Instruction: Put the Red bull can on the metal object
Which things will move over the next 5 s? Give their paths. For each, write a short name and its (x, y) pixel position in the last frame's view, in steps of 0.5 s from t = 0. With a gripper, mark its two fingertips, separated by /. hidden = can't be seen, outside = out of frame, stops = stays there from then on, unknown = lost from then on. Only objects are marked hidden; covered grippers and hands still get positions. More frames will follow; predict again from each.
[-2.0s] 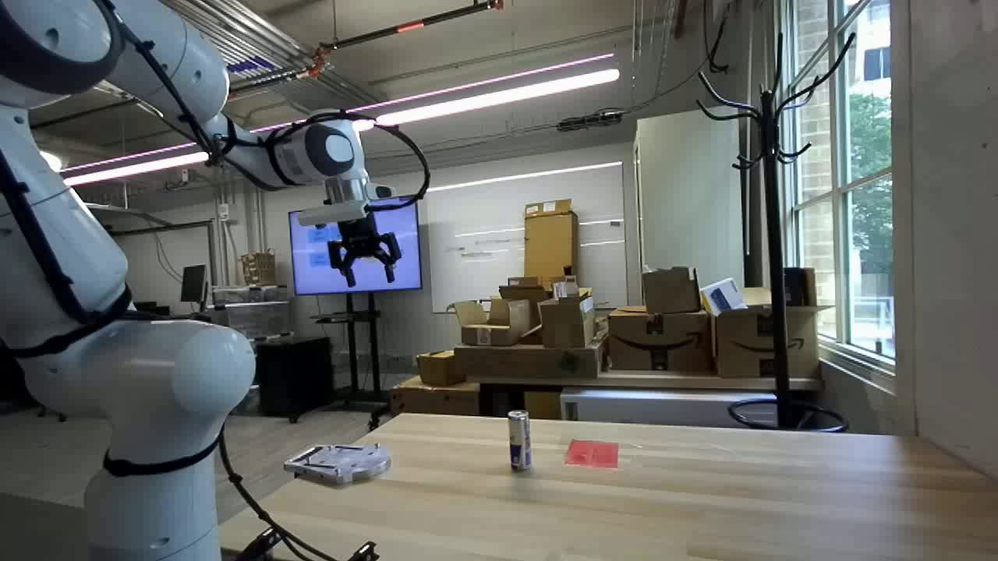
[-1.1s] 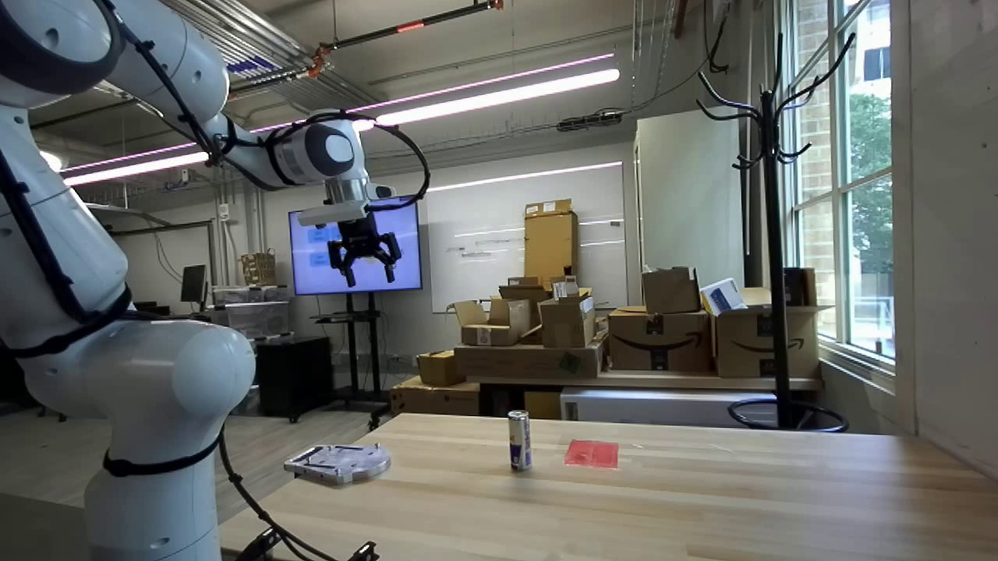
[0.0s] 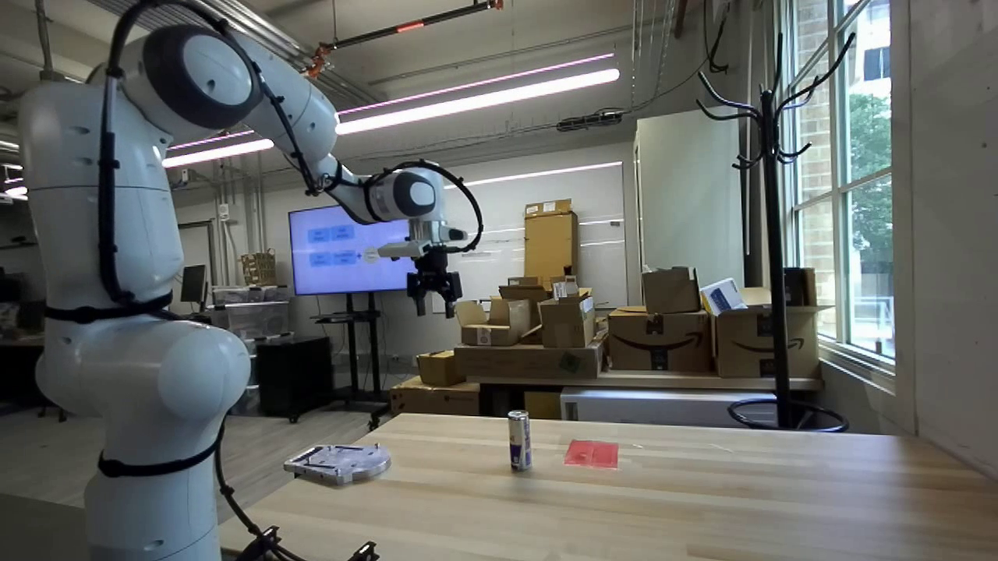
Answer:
Red Bull can: (519, 441) (519, 441) (519, 441) (519, 441) (519, 441) (519, 441) (519, 441) (520, 440) (524, 426) (497, 386) (431, 369)
gripper: (451, 318)/(423, 317) (484, 333)/(460, 328) (518, 359)/(496, 352) (522, 387)/(501, 379) (532, 404)/(510, 397) (536, 417)/(513, 410) (533, 426)/(509, 419) (529, 432)/(513, 427) (535, 420)/(520, 417) (506, 379)/(490, 376) (436, 356)/(419, 356)

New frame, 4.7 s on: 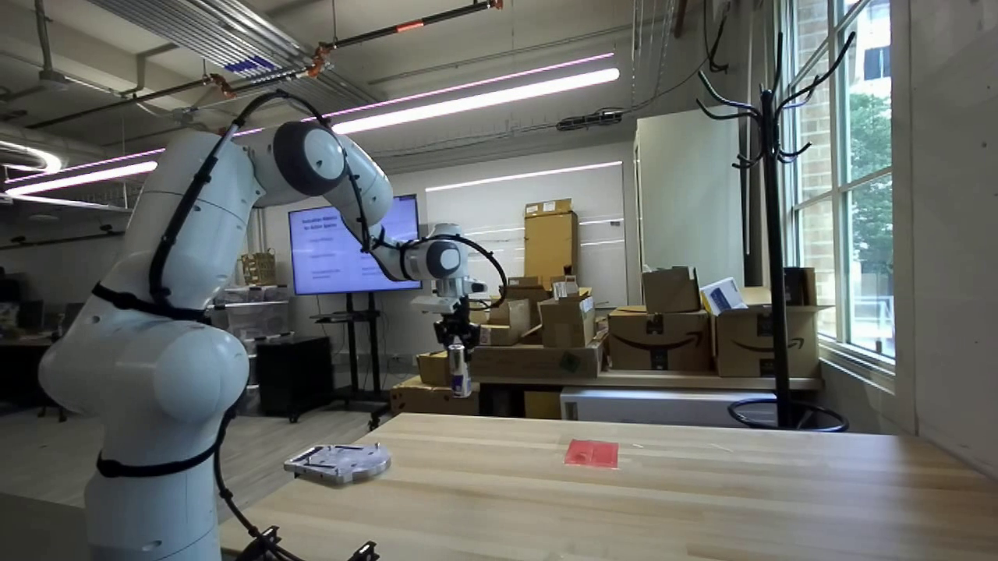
Red Bull can: (458, 369) (407, 368) (383, 376) (366, 386) (361, 400) (359, 416) (359, 425) (358, 430) stops
gripper: (471, 363)/(454, 361) (417, 357)/(399, 358) (386, 362)/(367, 364) (379, 378)/(360, 379) (372, 390)/(353, 390) (370, 405)/(352, 404) (371, 414)/(352, 414) (369, 420)/(350, 419) (376, 418)/(343, 421) (373, 396)/(339, 404) (383, 381)/(350, 381)

